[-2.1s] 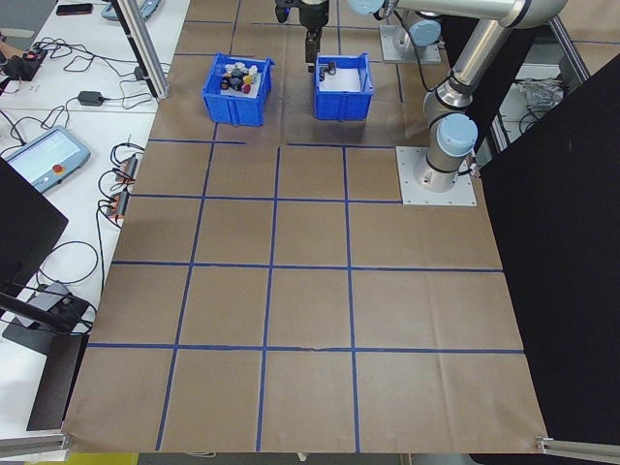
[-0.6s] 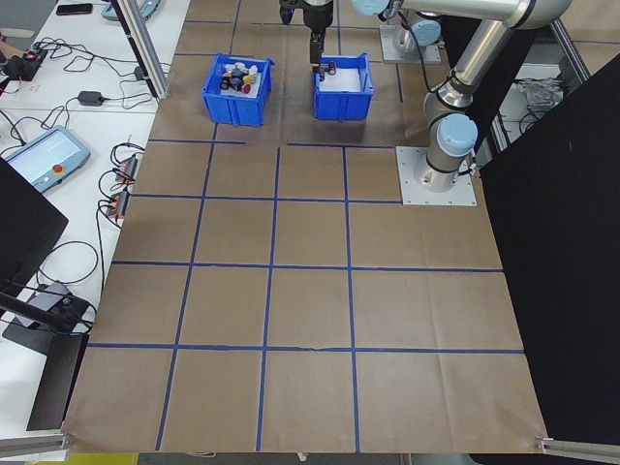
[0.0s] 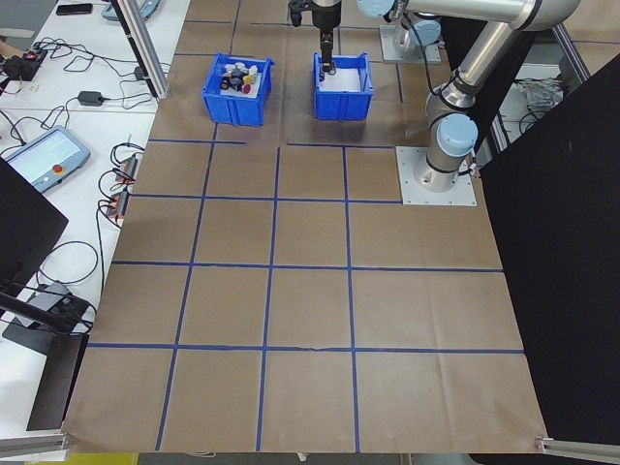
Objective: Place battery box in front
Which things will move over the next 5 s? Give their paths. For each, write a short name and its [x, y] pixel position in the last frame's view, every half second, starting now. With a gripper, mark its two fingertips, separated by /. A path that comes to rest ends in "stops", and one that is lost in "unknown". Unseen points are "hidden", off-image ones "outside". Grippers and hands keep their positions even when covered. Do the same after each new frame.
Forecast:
blue bin with colored buttons: [237, 90] [237, 90] [237, 90] [237, 90] [237, 90] [235, 89] [232, 89] [229, 79] [226, 54] [226, 31] [240, 16]
blue bin with batteries: [343, 87] [343, 87] [343, 87] [343, 87] [343, 87] [343, 87] [343, 87] [344, 87] [345, 88] [345, 89] [330, 92]
left gripper: outside outside outside [247, 50]/[273, 53] [247, 69]/[273, 71] [250, 73]/[269, 74] [253, 75]/[263, 75] [254, 65]/[259, 65] [252, 38]/[257, 38] [251, 15]/[256, 15] outside
right gripper: [326, 73]/[326, 62] [337, 70]/[346, 64] [347, 68]/[366, 66] [358, 66]/[386, 68] [358, 71]/[385, 73] [360, 74]/[381, 75] [361, 76]/[377, 77] [363, 78]/[374, 79] [366, 80]/[373, 81] [366, 82]/[371, 83] [356, 83]/[360, 84]

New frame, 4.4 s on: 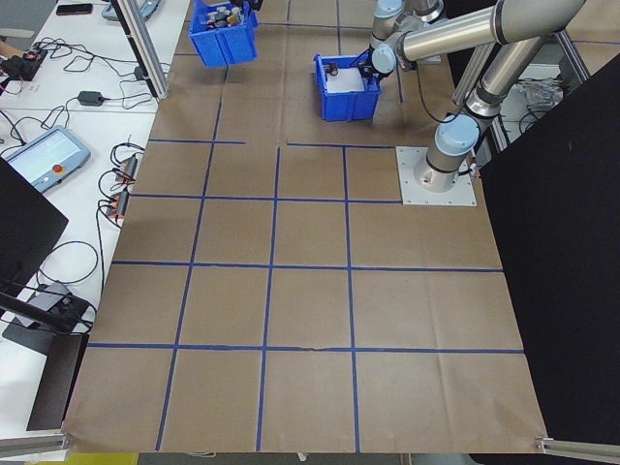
blue bin with colored buttons: [224, 33] [238, 18] [252, 4] [264, 4] [275, 7] [286, 9] [296, 11] hidden hidden hidden hidden
blue bin with batteries: [347, 88] [332, 91] [318, 94] [296, 89] [273, 81] [254, 74] [237, 68] [236, 73] [238, 78] stops
right gripper: [368, 81]/[373, 82] [357, 83]/[362, 84] [346, 85]/[351, 86] [325, 80]/[329, 81] [300, 74]/[305, 75] [278, 70]/[282, 71] [256, 66]/[260, 67] [256, 63]/[268, 64] [258, 61]/[277, 62] [267, 63]/[286, 61] [285, 72]/[292, 64]

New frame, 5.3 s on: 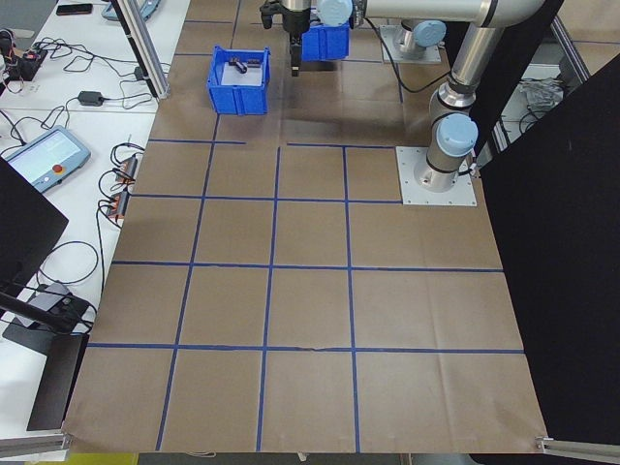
blue bin with colored buttons: [325, 38] [321, 45] [318, 53] [320, 63] [321, 73] [322, 80] stops
left gripper: [342, 24]/[347, 24] [341, 32]/[346, 32] [341, 40]/[346, 40] [340, 49]/[350, 49] [340, 58]/[354, 59] [339, 64]/[356, 65] outside outside outside outside outside
right gripper: [294, 77]/[295, 66] [299, 75]/[300, 64] [302, 73]/[304, 62] [303, 81]/[305, 70] [304, 89]/[305, 78] [303, 94]/[304, 83] [301, 93]/[302, 82] stops

